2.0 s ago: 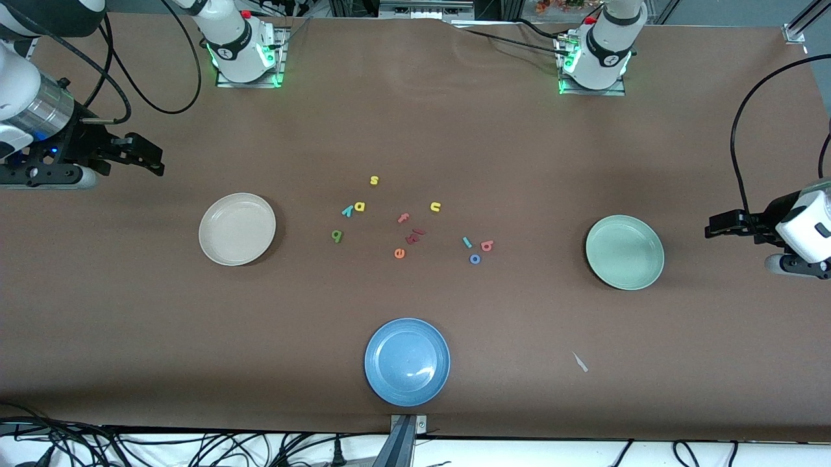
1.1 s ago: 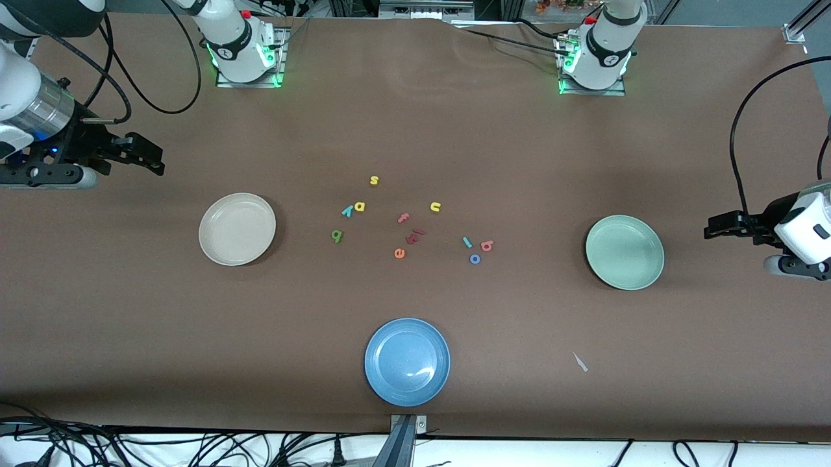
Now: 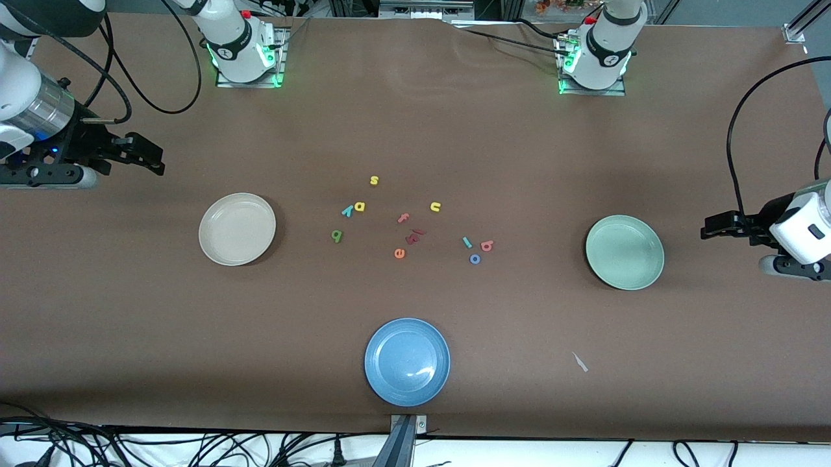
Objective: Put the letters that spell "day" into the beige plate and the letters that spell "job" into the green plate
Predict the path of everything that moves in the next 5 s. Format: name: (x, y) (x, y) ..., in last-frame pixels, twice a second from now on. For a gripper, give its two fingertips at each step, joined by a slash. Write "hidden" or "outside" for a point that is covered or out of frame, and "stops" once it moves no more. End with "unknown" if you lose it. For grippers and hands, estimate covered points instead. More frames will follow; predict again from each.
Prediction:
robot's left gripper: (704, 234)/(749, 240) (704, 234)/(749, 240) (703, 234)/(749, 240) (703, 234)/(749, 240) (703, 234)/(749, 240) (702, 234)/(748, 240) (699, 234)/(745, 240) (699, 234)/(744, 241) (698, 235)/(743, 241) (679, 237)/(724, 241) (596, 238)/(637, 233)

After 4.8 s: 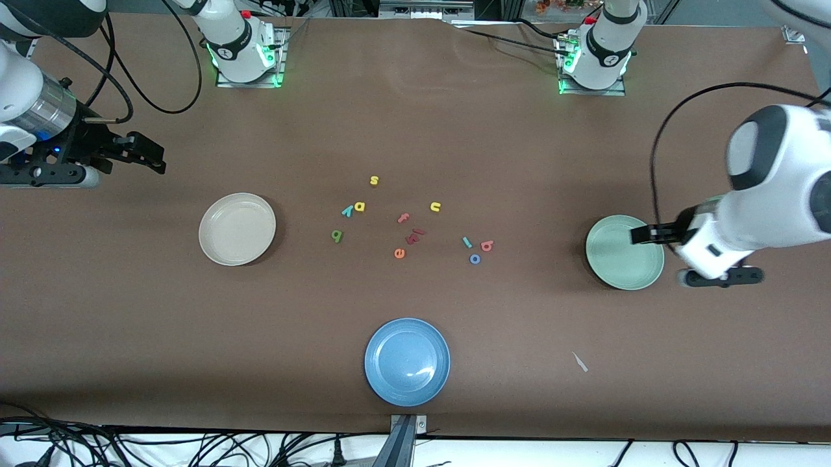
robot's left gripper: (632, 238)/(676, 236) (547, 248)/(584, 239) (493, 247)/(523, 235) (482, 247)/(507, 237) (478, 243)/(500, 234) (479, 245)/(500, 237) (482, 246)/(496, 240) (486, 247)/(497, 243) (552, 254)/(564, 249) (630, 245)/(642, 242) (614, 250)/(641, 243)
robot's right gripper: (114, 170)/(162, 170) (170, 183)/(215, 179) (256, 220)/(296, 217) (312, 226)/(346, 231) (327, 231)/(348, 236) (328, 233)/(348, 239) (333, 235)/(342, 238) (326, 234)/(336, 237) (256, 237)/(267, 238) (239, 232)/(249, 232) (231, 227)/(260, 228)

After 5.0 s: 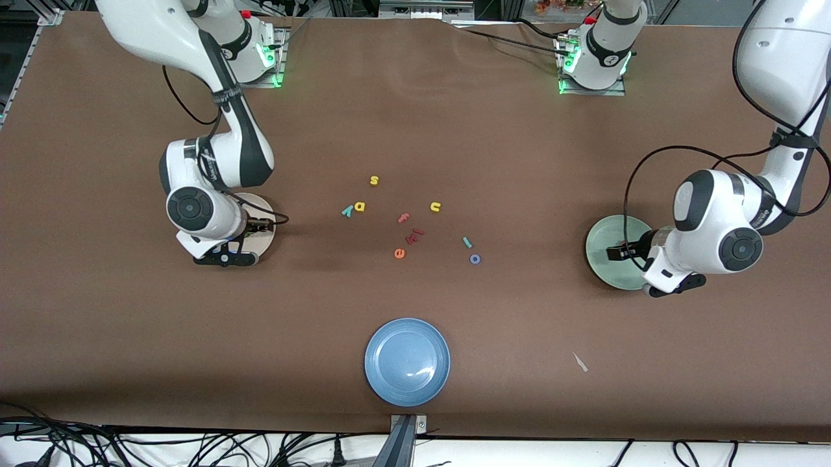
blue letter o: (475, 258) (475, 258) (475, 258) hidden hidden hidden hidden (609, 250) hidden hidden hidden
robot's left gripper: (610, 250)/(639, 243) (530, 258)/(560, 240) (481, 272)/(507, 254) (467, 268)/(488, 254) (469, 264)/(481, 255) (473, 264)/(480, 259) (538, 259)/(547, 254) (626, 251)/(634, 247) (607, 256)/(626, 249) (547, 246)/(580, 231) (472, 254)/(499, 236)
robot's right gripper: (232, 226)/(263, 227) (291, 206)/(324, 216) (327, 204)/(345, 212) (333, 206)/(349, 215) (336, 209)/(350, 216) (340, 211)/(348, 214) (307, 210)/(316, 213) (241, 222)/(250, 223) (226, 216)/(249, 218) (265, 209)/(298, 215) (331, 200)/(354, 204)

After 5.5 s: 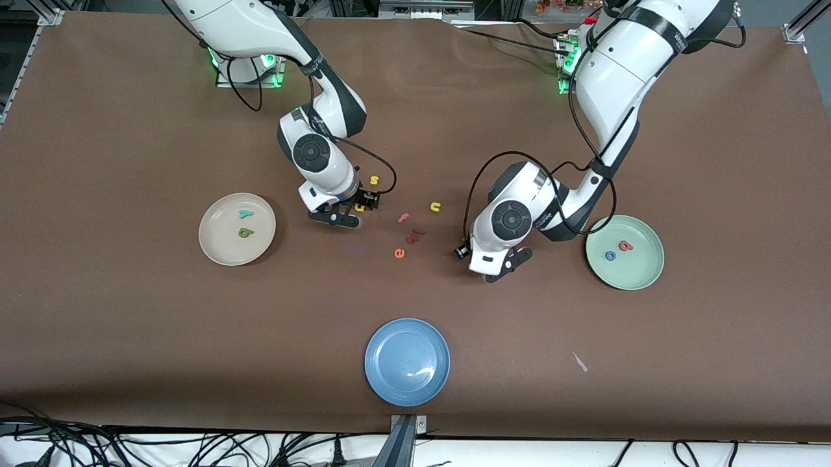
yellow letter d: (360, 206) (322, 214) (285, 222) (248, 230) (226, 235) stops
teal letter j: (467, 241) (496, 242) (525, 242) (554, 243) (606, 235) (618, 233) stops
robot's left gripper: (463, 250)/(485, 236) (465, 248)/(478, 239) (470, 246)/(472, 245) (545, 250)/(547, 249) (625, 231)/(628, 230) (614, 236)/(634, 229) (671, 251)/(712, 241) (712, 243)/(760, 241) (715, 242)/(764, 244) (727, 244)/(779, 248) (729, 244)/(781, 248)
robot's right gripper: (350, 203)/(370, 206) (354, 205)/(367, 208) (341, 206)/(350, 208) (247, 226)/(258, 225) (212, 232)/(224, 231) (194, 225)/(228, 221) (182, 216)/(225, 209) (196, 194)/(241, 193) (131, 191)/(177, 188) (105, 172)/(154, 170) (110, 171)/(158, 170)

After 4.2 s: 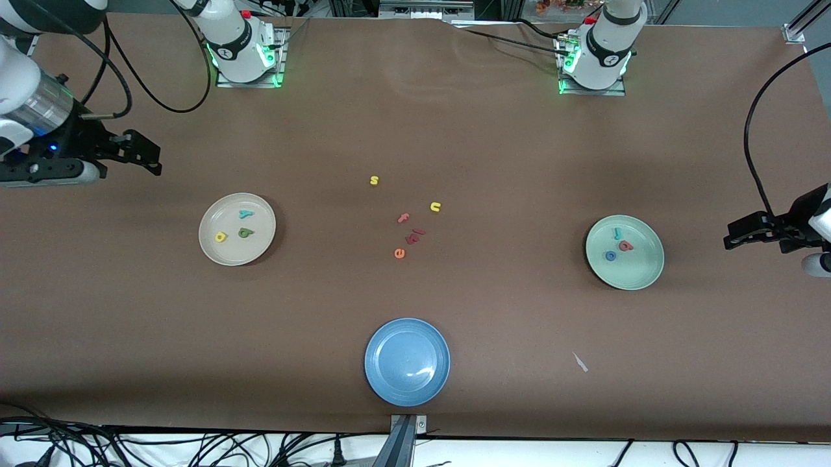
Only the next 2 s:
robot's left gripper: (727, 244)/(778, 247) (726, 244)/(778, 248) (728, 242)/(782, 247) (726, 229)/(785, 238) (723, 227)/(781, 236)

